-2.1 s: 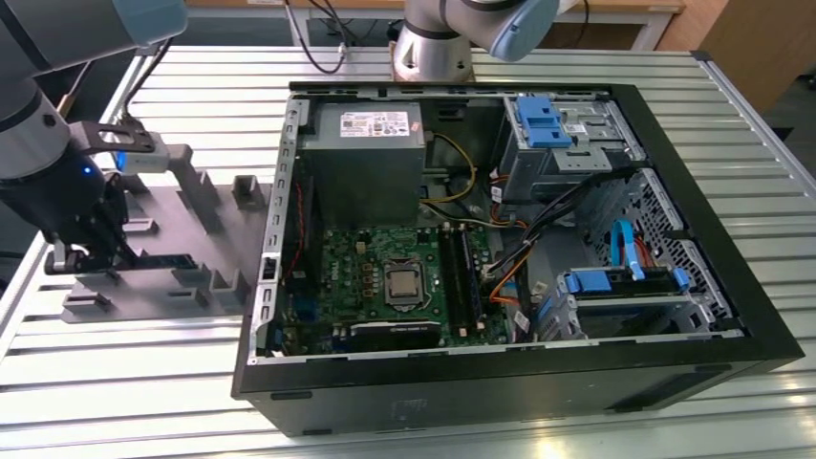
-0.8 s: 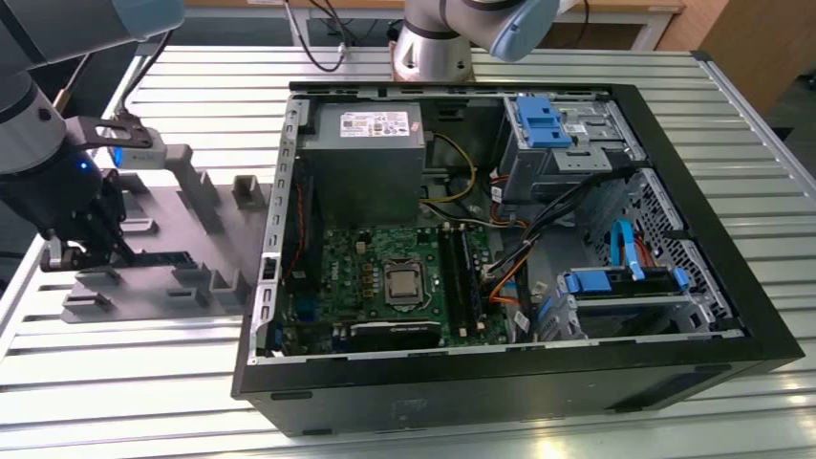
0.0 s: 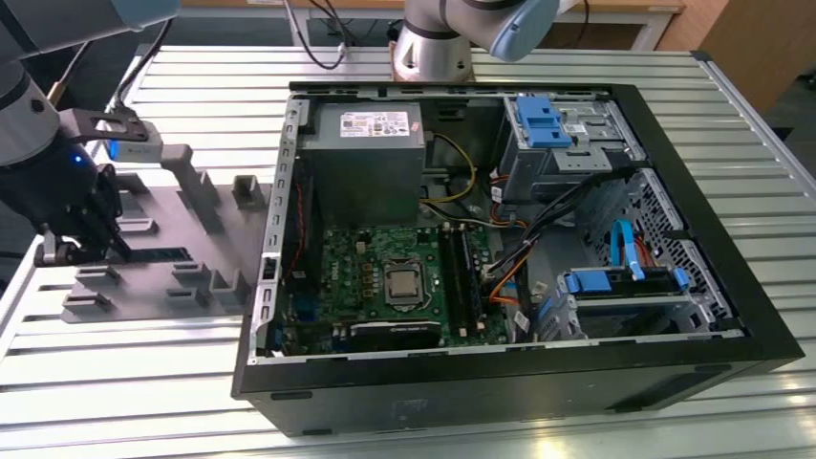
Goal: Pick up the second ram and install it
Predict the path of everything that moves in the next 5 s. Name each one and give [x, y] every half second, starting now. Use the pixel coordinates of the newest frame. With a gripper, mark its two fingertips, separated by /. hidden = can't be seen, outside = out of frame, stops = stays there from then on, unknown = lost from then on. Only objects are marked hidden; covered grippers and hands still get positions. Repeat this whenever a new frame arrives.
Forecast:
RAM stick: [127, 256] [125, 254] [123, 251] [121, 248] [119, 246] [117, 244] [116, 242] [114, 239] [112, 238] stops
gripper: [120, 258]/[118, 261] [117, 255]/[116, 258] [114, 253]/[113, 255] [112, 250]/[111, 253] [110, 248]/[109, 251] [108, 246]/[107, 249] [106, 244]/[105, 247] [104, 242]/[102, 244] [102, 240]/[101, 243] stops

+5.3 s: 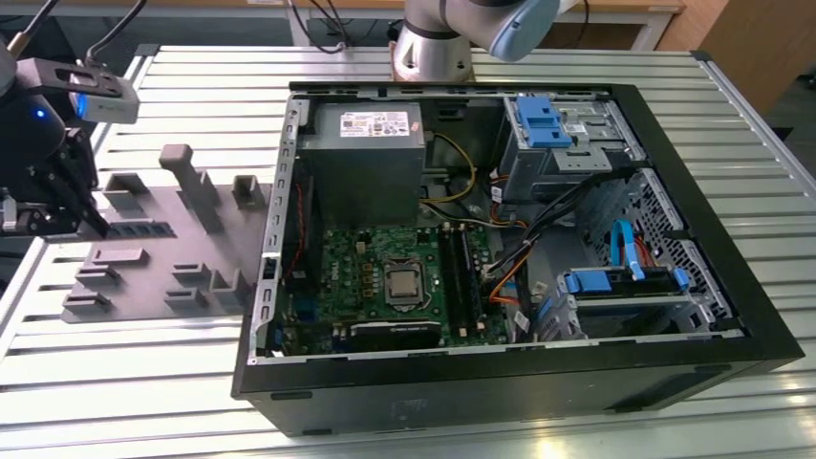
RAM stick: [107, 232] [106, 230] [103, 227] [100, 222] [96, 219] [93, 217] [90, 214] [87, 210] [83, 207] [79, 203] [76, 199]
gripper: [96, 234]/[95, 237] [94, 231]/[92, 234] [91, 229]/[90, 232] [86, 223]/[84, 226] [83, 220]/[82, 223] [80, 218]/[79, 221] [78, 215]/[76, 218] [75, 212]/[73, 215] [71, 208]/[70, 211] [68, 205]/[66, 208] [64, 201]/[62, 204]

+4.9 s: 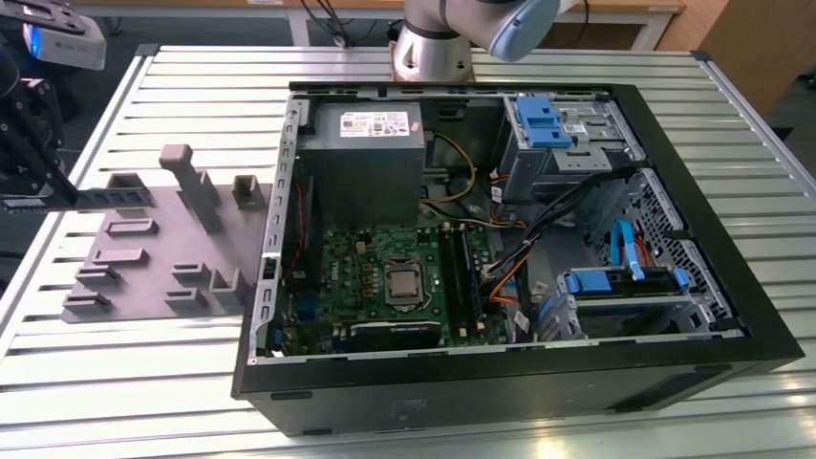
RAM stick: [77, 200] [73, 196] [71, 194] [71, 193] [71, 192] [70, 192] [70, 191] [70, 191] [69, 190] [66, 187] [61, 181]
gripper: [65, 202]/[63, 205] [61, 197]/[59, 201] [57, 193]/[55, 196] [56, 193]/[54, 196] [57, 192]/[55, 196] [59, 192]/[58, 196] [60, 192]/[58, 196] [60, 192]/[58, 196] [59, 191]/[57, 195] [55, 187]/[53, 191] [50, 182]/[48, 185]

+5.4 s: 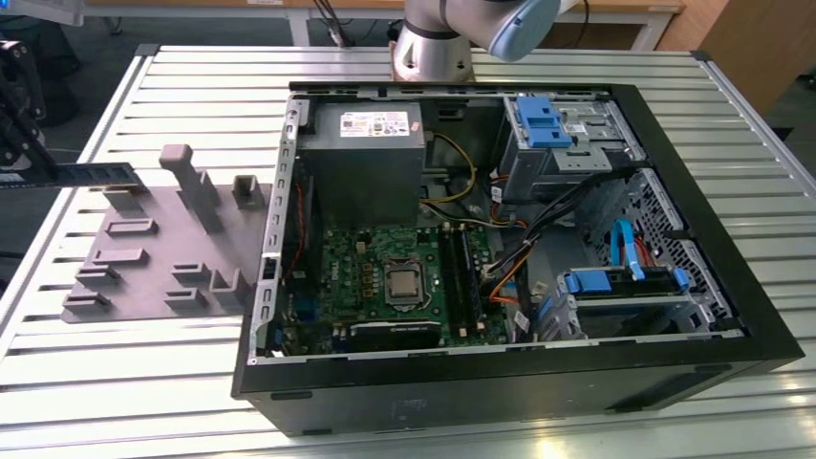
RAM stick: [57, 176] [52, 170] [47, 165] [43, 161] [40, 156] [39, 154] [41, 154] stops
gripper: [45, 177]/[43, 180] [39, 171]/[37, 174] [33, 165]/[31, 168] [27, 158]/[25, 161] [25, 156]/[23, 160] [26, 156]/[24, 160] [29, 156]/[27, 160] [31, 156]/[29, 160] stops

